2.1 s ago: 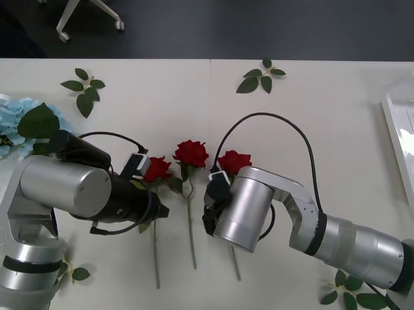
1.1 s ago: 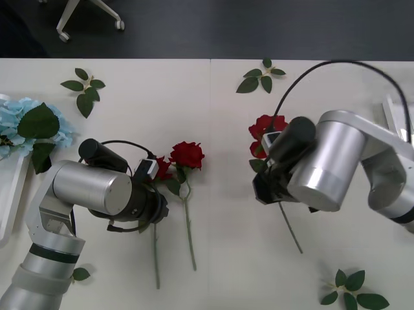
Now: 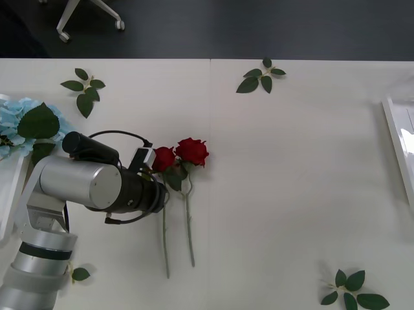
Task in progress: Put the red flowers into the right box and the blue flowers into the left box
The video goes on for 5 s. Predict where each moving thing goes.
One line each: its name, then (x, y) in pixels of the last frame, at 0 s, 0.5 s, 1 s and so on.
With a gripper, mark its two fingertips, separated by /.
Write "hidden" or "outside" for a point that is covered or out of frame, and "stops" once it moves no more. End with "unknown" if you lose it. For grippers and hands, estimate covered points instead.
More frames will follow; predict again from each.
red rose: (163, 205) (159, 206) (158, 205) (158, 203) (161, 202) (162, 203) (163, 203) (166, 201) (166, 201) (169, 184) (151, 152)
red rose: (188, 194) (188, 194) (188, 194) (189, 194) (191, 193) (191, 193) (191, 193) (191, 193) (194, 193) (199, 189) (193, 190)
robot's left gripper: (158, 198)/(156, 198) (170, 203)/(146, 199) (177, 214)/(152, 206) (174, 209)/(153, 203) (161, 204)/(160, 204) (167, 207)/(159, 204) (171, 208)/(157, 203) (173, 207)/(159, 202) (165, 204)/(165, 204) (168, 187)/(168, 187) (155, 158)/(155, 158)
robot's right gripper: outside outside outside outside outside (400, 87)/outside (346, 137)/(357, 103) (300, 187)/(306, 144) (261, 205)/(266, 161) (240, 219)/(247, 176) (228, 217)/(236, 174)

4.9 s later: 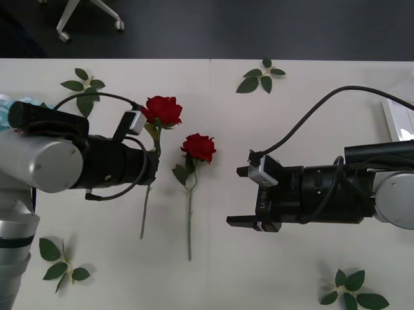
red rose: (157, 158) (129, 129) (101, 113) (92, 112) (89, 109) (89, 109) (89, 108) (93, 102) (137, 76) (227, 65) (326, 65)
robot's left gripper: (156, 165)/(155, 165) (136, 152)/(135, 152) (128, 145)/(128, 145) (137, 157)/(137, 156) (136, 156)/(136, 155) (136, 156)/(136, 155) (136, 156)/(136, 155) (135, 181)/(137, 134) (135, 185)/(137, 131) (134, 184)/(136, 131) (146, 170)/(131, 135)
robot's right gripper: (228, 217)/(236, 174) (228, 217)/(236, 174) (205, 224)/(216, 181) (170, 227)/(184, 182) (141, 231)/(159, 183) (137, 228)/(150, 195) (146, 203)/(146, 203) (146, 203)/(146, 203) (171, 177)/(171, 177) (265, 158)/(265, 157) (359, 136)/(359, 135)

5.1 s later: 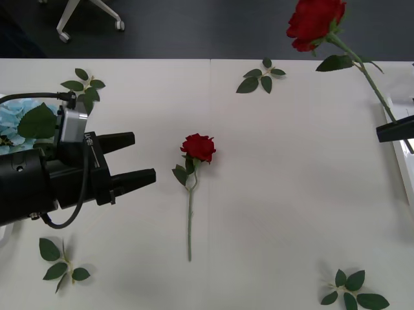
red rose: (346, 65) (396, 57) hidden hidden (409, 123) (409, 123) (409, 123) hidden hidden hidden hidden
red rose: (193, 190) (193, 190) (193, 190) (193, 190) (193, 190) (193, 190) (193, 188) (195, 182) (194, 169) (186, 139) (189, 114)
robot's left gripper: (152, 172)/(135, 139) (168, 183)/(139, 162) (176, 191)/(139, 187) (187, 199)/(151, 194) (197, 199)/(163, 192) (206, 203)/(172, 197) (206, 202)/(174, 196) (190, 198)/(187, 198) (187, 181)/(187, 181) (180, 158)/(180, 158) (191, 140)/(191, 140)
robot's right gripper: (378, 134)/(377, 134) outside outside outside outside outside (402, 87)/outside (319, 100)/(335, 82) (285, 124)/(299, 100) (266, 167)/(276, 137) (264, 167)/(275, 136)

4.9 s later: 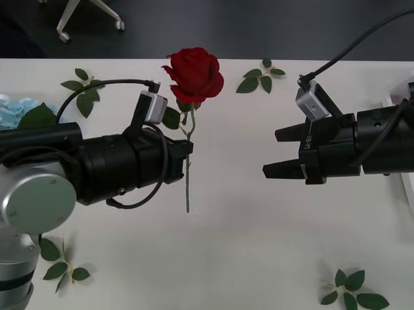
red rose: (191, 118) (181, 101) (170, 83) (168, 80) (168, 80) (176, 74) (186, 66) (210, 48) (267, 36) hidden hidden
robot's left gripper: (190, 145)/(190, 145) (209, 136)/(209, 135) (210, 130)/(210, 129) (210, 129)/(210, 129) (210, 129)/(210, 129) (210, 129)/(210, 129) (216, 145)/(205, 114) (221, 160)/(201, 102) (190, 150)/(167, 98) (127, 167)/(108, 115) (66, 193)/(58, 141)
robot's right gripper: (264, 168)/(275, 137) (259, 185)/(267, 152) (222, 202)/(234, 169) (206, 192)/(220, 156) (192, 195)/(207, 157) (199, 173)/(202, 167) (201, 169)/(201, 168) (204, 157)/(204, 156) (259, 118)/(259, 117) (342, 95)/(342, 95) outside

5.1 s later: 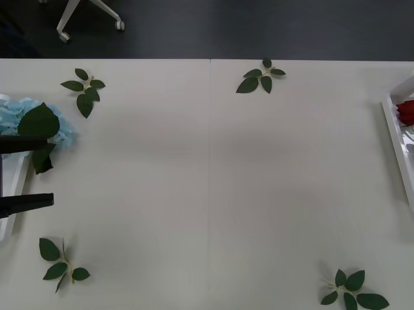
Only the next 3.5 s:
robot's left gripper: (51, 195)/(46, 145) (9, 189)/(9, 148) (3, 179)/outside stops
robot's right gripper: outside outside outside outside outside outside outside (410, 182)/(406, 149)

